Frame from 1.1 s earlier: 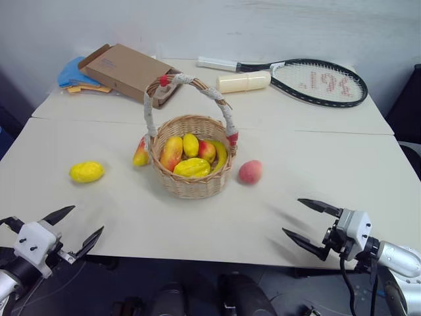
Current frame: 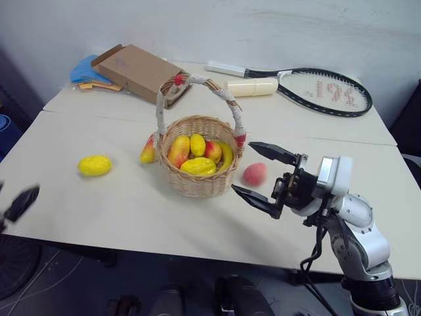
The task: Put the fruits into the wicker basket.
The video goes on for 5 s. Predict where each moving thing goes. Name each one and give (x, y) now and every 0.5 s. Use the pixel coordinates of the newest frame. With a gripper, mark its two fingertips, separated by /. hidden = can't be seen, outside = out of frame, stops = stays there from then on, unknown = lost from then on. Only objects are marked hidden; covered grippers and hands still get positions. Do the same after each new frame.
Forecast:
yellow lemon: (95, 165) (93, 165) (95, 160) (124, 155) (189, 137) (208, 154) (211, 154) (213, 154) (214, 154) (211, 153) (217, 153)
red and yellow mango: (151, 148) (145, 149) (142, 149) (141, 150) (138, 150) (138, 151) (141, 150) (144, 149) (139, 147) (115, 145) (137, 156)
pink peach: (255, 174) (252, 172) (250, 171) (249, 170) (246, 170) (245, 171) (248, 171) (251, 171) (252, 171) (249, 171) (255, 172)
wicker basket: (200, 149) (194, 149) (191, 148) (190, 147) (187, 148) (187, 148) (190, 148) (193, 148) (193, 147) (190, 147) (197, 146)
left gripper: (3, 182)/(39, 186) (47, 152)/(71, 165) (80, 155)/(92, 170) (125, 153)/(133, 172) (161, 135)/(177, 153) (79, 153)/(103, 168) (107, 147)/(124, 159) (134, 141)/(144, 150) (143, 138)/(149, 147) (120, 140)/(126, 143) (141, 144)/(150, 160)
right gripper: (248, 144)/(231, 185) (251, 145)/(232, 185) (255, 153)/(236, 191) (262, 151)/(241, 186) (279, 126)/(250, 157) (268, 124)/(241, 157) (264, 131)/(238, 164) (260, 138)/(235, 171) (259, 144)/(233, 176) (262, 147)/(236, 180) (274, 148)/(247, 178)

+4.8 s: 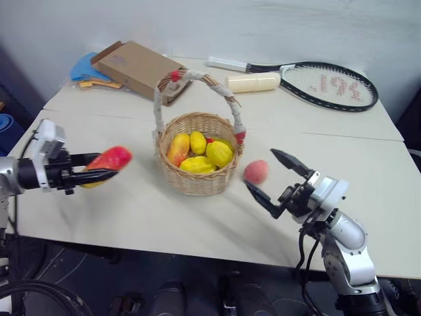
yellow lemon: (219, 153) (215, 153) (212, 155) (211, 154) (209, 155) (211, 154) (209, 154) (211, 153) (209, 153) (223, 154) (294, 149)
red and yellow mango: (105, 167) (184, 139) (178, 150) (176, 150) (174, 151) (175, 150) (174, 149) (175, 149) (173, 149) (187, 151) (264, 134)
pink peach: (256, 172) (253, 171) (251, 171) (250, 171) (248, 171) (266, 184) (212, 172) (188, 166) (187, 166) (202, 169) (269, 153)
wicker basket: (199, 146) (194, 147) (192, 148) (190, 148) (189, 148) (190, 148) (187, 147) (189, 147) (187, 146) (202, 148) (280, 136)
left gripper: (112, 156)/(118, 172) (184, 127)/(197, 143) (139, 132)/(152, 167) (134, 151)/(145, 190) (137, 157)/(147, 197) (124, 163)/(137, 201) (119, 167)/(136, 202) (113, 165)/(132, 201) (113, 160)/(134, 196) (125, 152)/(144, 189) (152, 143)/(164, 179)
right gripper: (270, 149)/(244, 180) (278, 145)/(252, 175) (326, 183)/(303, 205) (270, 150)/(260, 176) (249, 160)/(245, 181) (265, 177)/(261, 198) (213, 156)/(203, 183) (213, 162)/(212, 194) (212, 139)/(211, 160) (224, 128)/(223, 138) (306, 122)/(303, 127)

